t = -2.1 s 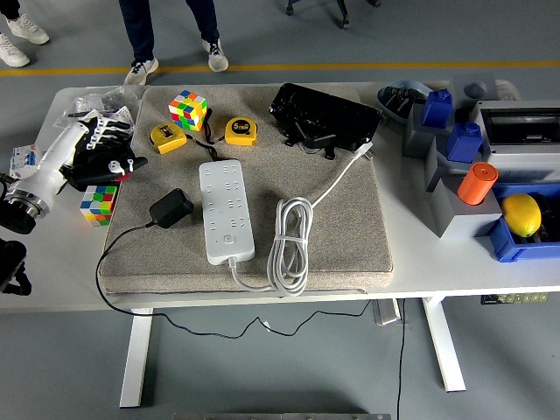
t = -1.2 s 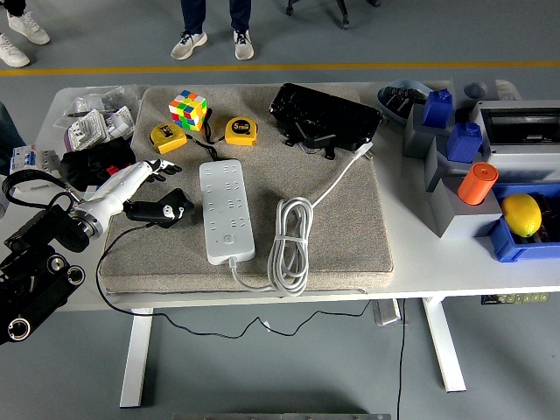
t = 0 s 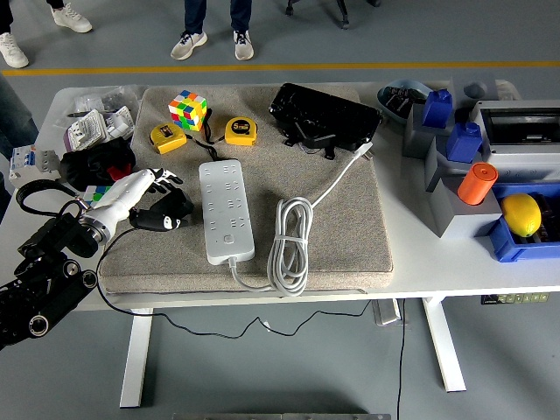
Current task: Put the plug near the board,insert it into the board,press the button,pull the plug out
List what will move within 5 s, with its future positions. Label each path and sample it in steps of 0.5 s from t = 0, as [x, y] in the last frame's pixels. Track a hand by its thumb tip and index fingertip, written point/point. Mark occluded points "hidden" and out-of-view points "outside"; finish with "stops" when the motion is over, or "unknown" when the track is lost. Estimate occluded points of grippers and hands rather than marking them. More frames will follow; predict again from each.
black power adapter plug: [172, 208] [172, 208] [172, 208] [172, 208] [173, 207] [175, 198] [188, 190] [201, 196] [198, 200] stops
white and black robot hand: [186, 223]/[182, 182] [183, 224]/[176, 190] [182, 223]/[176, 190] [181, 223]/[178, 189] [183, 220]/[178, 188] [184, 213]/[181, 179] [196, 206]/[196, 170] [207, 213]/[211, 177] [204, 217]/[209, 182] stops

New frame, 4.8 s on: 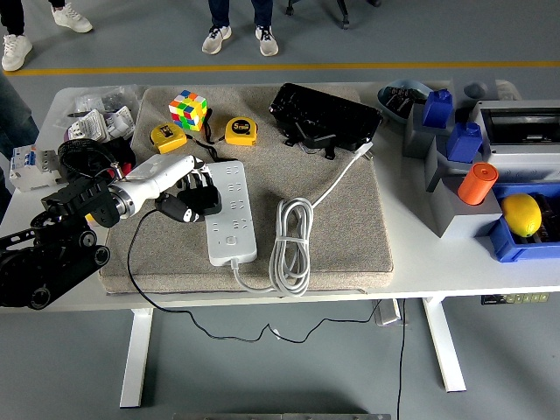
white and black robot hand: [204, 219]/[212, 184] [201, 218]/[208, 183] [199, 217]/[206, 183] [204, 219]/[210, 180] [215, 213]/[215, 169] [204, 204]/[197, 163] [191, 208]/[180, 175] [198, 213]/[185, 187] [212, 213]/[201, 188] [219, 214]/[208, 187] [232, 219]/[221, 191]
human hand on the right: outside outside outside outside outside outside outside [100, 5]/[113, 13] [184, 147]/[202, 165] [193, 161]/[212, 178] [195, 160]/[212, 179]

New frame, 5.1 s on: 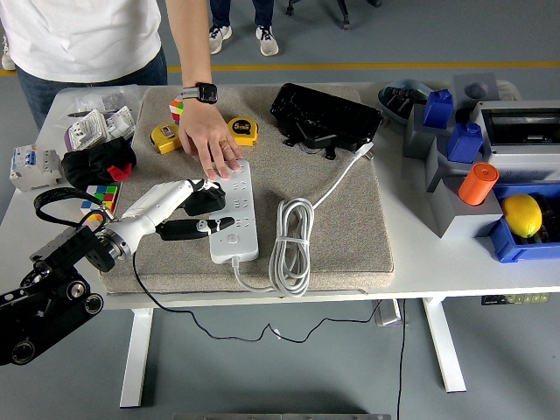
white and black robot hand: [235, 220]/[223, 192] [236, 221]/[227, 192] [242, 223]/[235, 196] [236, 210]/[228, 182] [222, 203]/[217, 172] [203, 221]/[210, 183] [199, 255]/[218, 212] [208, 264]/[228, 227] [213, 270]/[235, 233] [212, 273]/[233, 237] [213, 275]/[235, 239]
human hand on the right: [195, 159]/[213, 179] [195, 158]/[213, 179] [187, 150]/[212, 179] [190, 144]/[211, 173] [203, 142]/[215, 174] [219, 150]/[216, 171] [224, 150]/[217, 171] [225, 150]/[217, 170] [225, 149]/[218, 169] [228, 145]/[224, 165] [230, 145]/[228, 166]
human hand on the left: outside outside [34, 32]/[34, 40] [71, 22]/[73, 28] [112, 6]/[110, 11] outside outside outside outside outside outside

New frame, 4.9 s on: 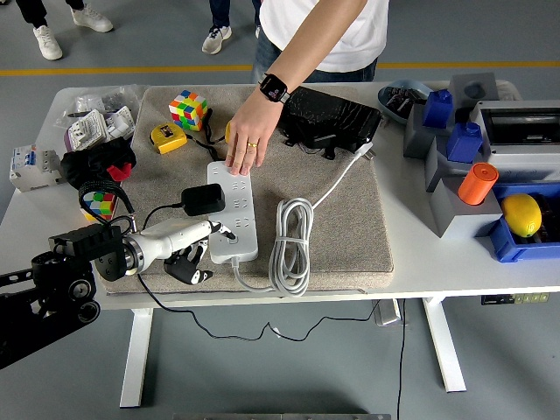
white and black robot hand: [213, 274]/[235, 238] [213, 277]/[237, 241] [213, 270]/[235, 235] [221, 214]/[239, 176] [212, 164]/[201, 124] [206, 159]/[195, 123] [203, 158]/[193, 125] [206, 163]/[198, 129] [211, 196]/[213, 154] [211, 239]/[228, 197] [207, 270]/[230, 233]
human hand on the right: [231, 145]/[227, 166] [228, 144]/[228, 166] [228, 144]/[228, 166] [232, 145]/[227, 166] [233, 145]/[227, 165] [234, 145]/[227, 165] [256, 129]/[251, 152] [353, 76]/[356, 87] [397, 40]/[402, 48] [359, 24]/[357, 35] [267, 54]/[257, 79]

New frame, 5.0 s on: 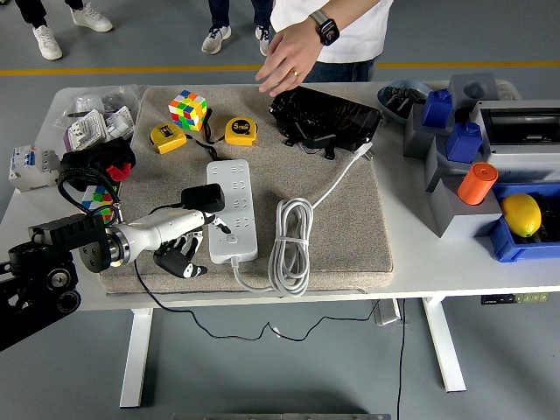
white and black robot hand: [207, 270]/[230, 233] [213, 275]/[236, 238] [211, 272]/[234, 237] [211, 276]/[237, 240] [213, 254]/[236, 215] [216, 215]/[229, 170] [228, 195]/[223, 150] [229, 204]/[224, 159] [222, 213]/[220, 167] [217, 216]/[216, 176] [217, 212]/[214, 183]
human hand on the right: [267, 54]/[257, 79] [233, 140]/[227, 166] stops

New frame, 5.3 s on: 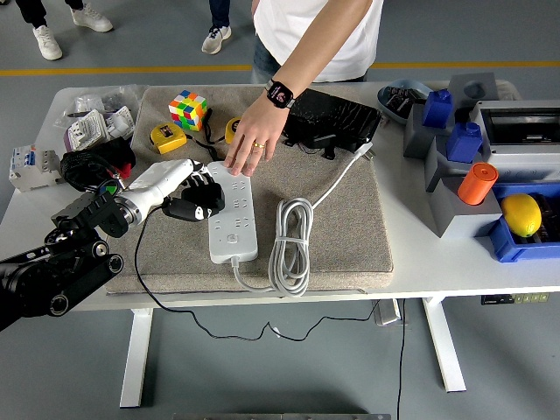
black power adapter plug: [203, 199] [204, 197] [205, 192] [188, 187] [168, 182] [169, 196] [167, 202] stops
white and black robot hand: [218, 211]/[213, 183] [219, 209]/[215, 181] [220, 205]/[217, 175] [204, 199]/[199, 169] [184, 192]/[177, 165] [185, 207]/[178, 178] [180, 213]/[177, 183] [185, 208]/[178, 170] [182, 170]/[172, 133] [112, 123]/[99, 109] [90, 139]/[71, 129]
human hand on the right: [235, 142]/[226, 166] [235, 142]/[226, 166] [235, 142]/[225, 166] [235, 142]/[225, 166] [235, 142]/[225, 166] [230, 142]/[227, 166] [153, 36]/[163, 41] outside outside outside outside

